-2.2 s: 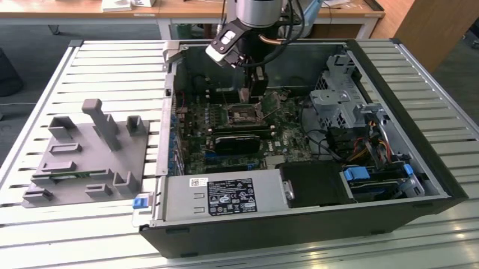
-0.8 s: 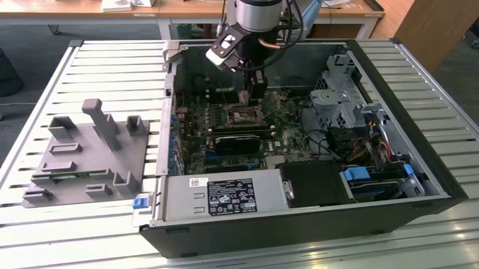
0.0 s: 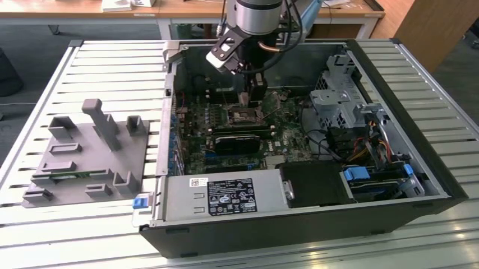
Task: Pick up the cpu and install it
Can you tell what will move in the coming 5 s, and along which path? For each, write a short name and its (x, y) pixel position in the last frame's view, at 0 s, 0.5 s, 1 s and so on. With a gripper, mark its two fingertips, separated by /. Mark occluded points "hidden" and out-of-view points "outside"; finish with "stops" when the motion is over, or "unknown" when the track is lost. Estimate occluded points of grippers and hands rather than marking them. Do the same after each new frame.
square silver CPU: (249, 98) (249, 99) (249, 99) (249, 100) (249, 100) (248, 102) (248, 104) (248, 105) stops
gripper: (252, 112)/(249, 98) (252, 113)/(249, 99) (252, 113)/(249, 100) (252, 113)/(249, 100) (252, 114)/(249, 101) (252, 116)/(248, 102) (251, 117)/(248, 104) (249, 119)/(246, 105) stops

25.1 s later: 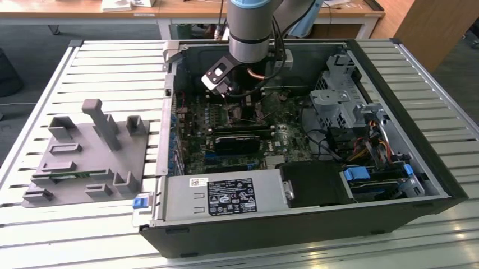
gripper: (245, 126)/(244, 113) (245, 126)/(244, 111) (245, 124)/(244, 109) (245, 122)/(244, 112) (245, 119)/(244, 114) (245, 116)/(245, 116) (245, 116)/(245, 115) stops

